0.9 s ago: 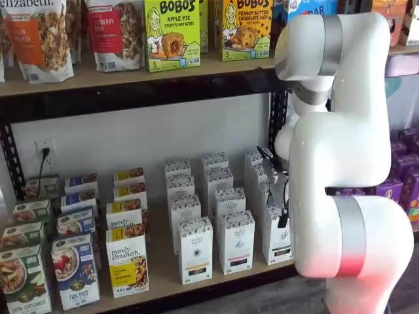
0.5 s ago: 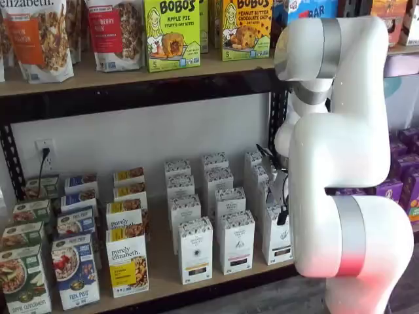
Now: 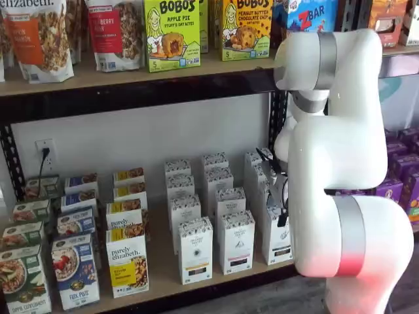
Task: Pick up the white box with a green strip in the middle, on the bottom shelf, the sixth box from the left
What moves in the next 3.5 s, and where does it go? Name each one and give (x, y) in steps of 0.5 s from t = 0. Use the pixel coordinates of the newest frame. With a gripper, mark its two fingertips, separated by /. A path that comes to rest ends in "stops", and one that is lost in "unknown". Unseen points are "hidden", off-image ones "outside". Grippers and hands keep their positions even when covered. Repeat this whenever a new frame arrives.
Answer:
robot gripper: (280, 226)/(305, 222) (279, 229)/(303, 225) (279, 232)/(302, 227) (279, 233)/(301, 228) (277, 232)/(298, 227) (277, 232)/(298, 228) (279, 233)/(300, 229) (281, 234)/(302, 230)

